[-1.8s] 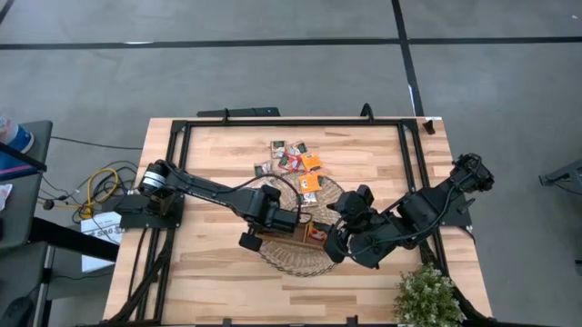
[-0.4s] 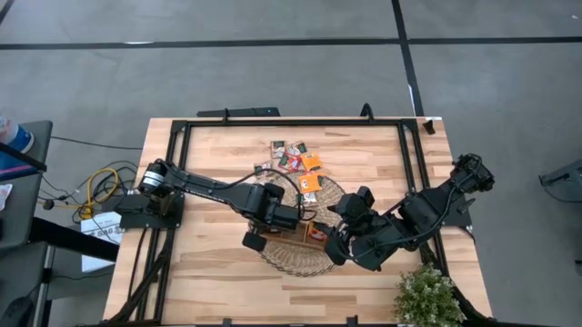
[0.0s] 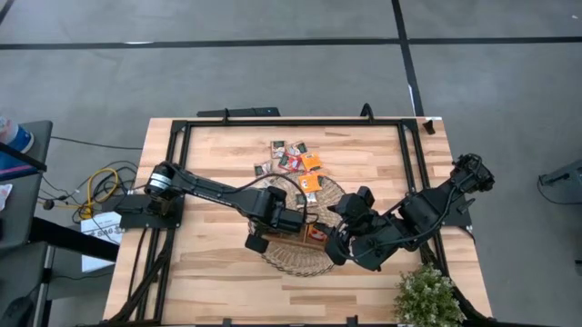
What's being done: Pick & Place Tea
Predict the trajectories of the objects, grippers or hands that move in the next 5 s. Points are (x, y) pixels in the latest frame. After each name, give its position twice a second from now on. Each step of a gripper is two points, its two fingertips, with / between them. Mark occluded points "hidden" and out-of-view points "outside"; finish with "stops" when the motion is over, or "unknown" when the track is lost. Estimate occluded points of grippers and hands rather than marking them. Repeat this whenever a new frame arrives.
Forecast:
robot's left gripper: (267, 222)/(267, 222) (269, 224)/(269, 224) (272, 226)/(272, 226) (271, 191)/(268, 199) (285, 150)/(288, 159) (286, 148)/(293, 153) (289, 150)/(296, 153) (280, 149)/(287, 154) (283, 154)/(294, 159) stops
robot's right gripper: (317, 226)/(327, 210) (317, 226)/(327, 210) (317, 226)/(327, 210) (318, 227)/(328, 210) (317, 225)/(327, 209) (308, 209)/(320, 195) stops

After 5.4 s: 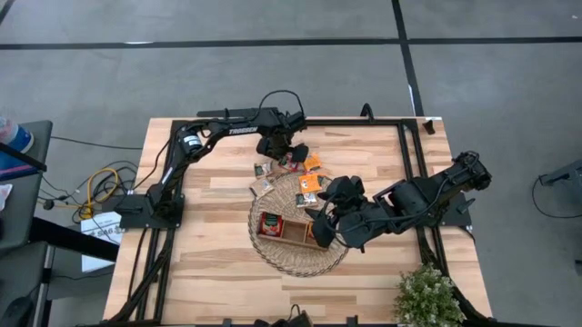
red tea bag: (289, 162) (288, 163) (286, 164) (286, 162) hidden (273, 177) (272, 203) hidden hidden hidden (272, 227)
robot's left gripper: (279, 160)/(295, 163) (280, 159)/(289, 162) (278, 161)/(280, 162) (280, 159)/(280, 159) (281, 152)/(281, 152) (267, 167)/(267, 167) (263, 202)/(263, 202) (267, 220)/(267, 220) (268, 222)/(268, 222) (260, 223)/(260, 223) (261, 227)/(261, 227)
robot's right gripper: (305, 210)/(317, 196) (305, 209)/(317, 196) (305, 209)/(317, 196) (305, 210)/(317, 196) (309, 213)/(320, 198) (315, 216)/(326, 201) (316, 219)/(326, 204) (317, 224)/(327, 209) stops

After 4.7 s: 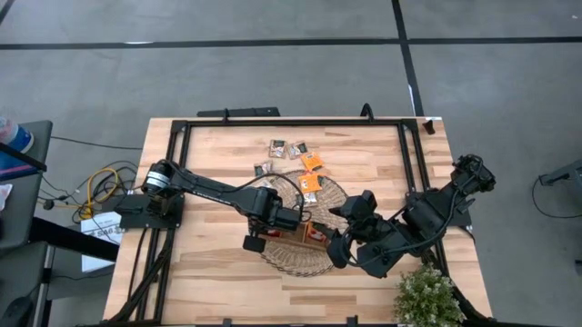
robot's left gripper: (259, 223)/(259, 223) (261, 227)/(261, 227) (261, 226)/(261, 227) (258, 214)/(255, 222) (268, 177)/(269, 185) (270, 149)/(274, 156) (267, 150)/(276, 158) (264, 158)/(275, 166) (265, 159)/(276, 167) (267, 160)/(276, 166) (271, 163)/(272, 164)
robot's right gripper: (318, 227)/(329, 212) (317, 227)/(328, 212) (318, 227)/(328, 211) (318, 227)/(329, 211) (321, 202)/(334, 188) (318, 196)/(330, 183) (315, 195)/(327, 182) stops

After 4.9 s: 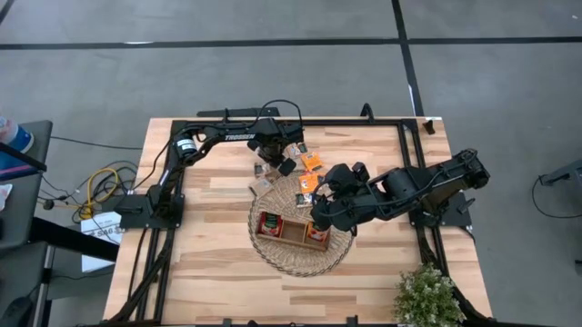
beige tea bag: (263, 169) (262, 167) (276, 147) (291, 139) (303, 134) (305, 120) (306, 127) (308, 130) (310, 130) (312, 129) (310, 136)
robot's left gripper: (270, 162)/(272, 164) (270, 161)/(270, 161) (277, 136)/(277, 136) (296, 124)/(296, 124) (304, 124)/(304, 124) (303, 101)/(303, 101) (305, 117)/(305, 117) (309, 118)/(309, 118) (313, 118)/(313, 118) (314, 120)/(314, 120) (312, 125)/(313, 125)
robot's right gripper: (312, 195)/(324, 182) (312, 195)/(324, 181) (313, 198)/(326, 184) (316, 176)/(331, 165) (311, 177)/(327, 166) (308, 174)/(323, 163) (307, 155)/(324, 144) (310, 140)/(327, 130) (307, 135)/(324, 126) (311, 132)/(313, 131) (309, 138)/(309, 138)

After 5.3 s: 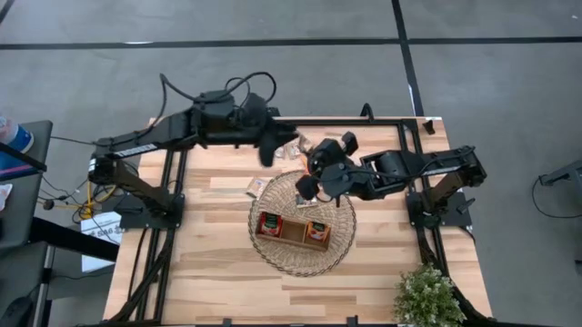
beige tea bag: (306, 145) (288, 170) (285, 164) (282, 158) (281, 156) (280, 157) (276, 164) (270, 171) (262, 177) (255, 183) (255, 182)
robot's left gripper: (296, 130)/(299, 136) (283, 172)/(278, 186) (283, 164)/(281, 178) (271, 151)/(269, 164) (278, 156)/(276, 168) (278, 162)/(278, 163) (270, 170)/(270, 170) (249, 183)/(249, 183) (243, 192)/(243, 192) stops
robot's right gripper: (304, 152)/(304, 152) (289, 179)/(289, 179) (286, 178)/(286, 178) (283, 167)/(283, 167) (281, 162)/(281, 162) (281, 162)/(281, 162) (281, 172)/(283, 164) (289, 184)/(293, 163) (270, 192)/(272, 174) (253, 194)/(253, 178) (255, 182)/(257, 167)

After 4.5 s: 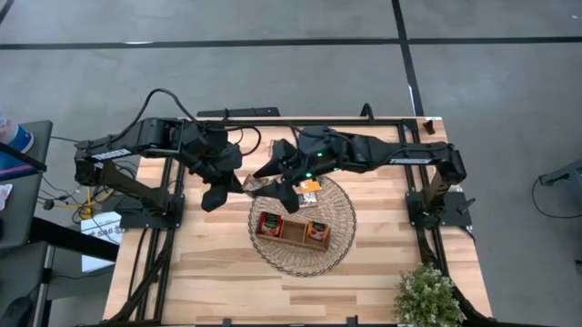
beige tea bag: (255, 183) (255, 182) (255, 181) (257, 179) (255, 182) (256, 180) (278, 161) (297, 144) (303, 138) stops
robot's left gripper: (244, 192)/(244, 192) (244, 191)/(244, 191) (244, 190)/(244, 190) (248, 187)/(248, 187) (245, 188)/(245, 188) (246, 183)/(246, 183) (248, 161)/(249, 169) (271, 124)/(270, 136) (286, 125)/(282, 138) (299, 133)/(293, 145) (299, 135)/(294, 146)
robot's right gripper: (253, 194)/(253, 178) (255, 182)/(257, 167) (257, 186)/(257, 172) (255, 190)/(255, 177) (256, 186)/(255, 183) (257, 184)/(257, 184) (281, 167)/(281, 166) (309, 145)/(309, 145) (317, 140)/(317, 140) stops

